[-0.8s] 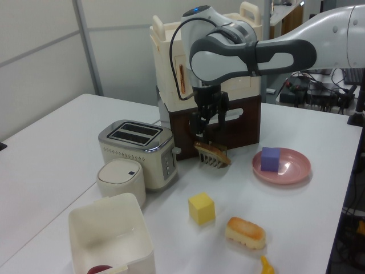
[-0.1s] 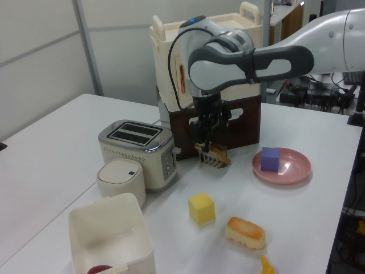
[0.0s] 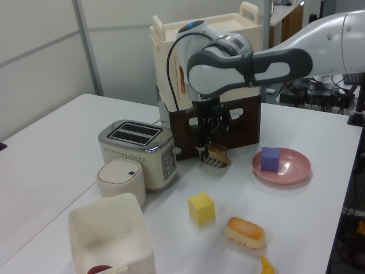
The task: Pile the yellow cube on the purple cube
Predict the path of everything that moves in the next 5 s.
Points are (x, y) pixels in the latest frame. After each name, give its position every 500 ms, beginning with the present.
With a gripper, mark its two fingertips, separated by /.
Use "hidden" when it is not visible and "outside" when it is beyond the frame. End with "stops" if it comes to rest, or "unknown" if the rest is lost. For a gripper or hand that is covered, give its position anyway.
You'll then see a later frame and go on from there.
yellow cube: (202, 208) (202, 209) (197, 211) (216, 170) (251, 138) (278, 130) (273, 135) (269, 140) (270, 143) stops
gripper: (224, 140)/(206, 156) (218, 180)/(196, 193) (205, 209)/(184, 223) (218, 175)/(206, 183) (255, 134)/(245, 140) (280, 131)/(271, 137) (275, 138)/(267, 144) (271, 140)/(263, 146) (272, 143)/(264, 150) (275, 139)/(262, 149) (271, 117)/(259, 128)

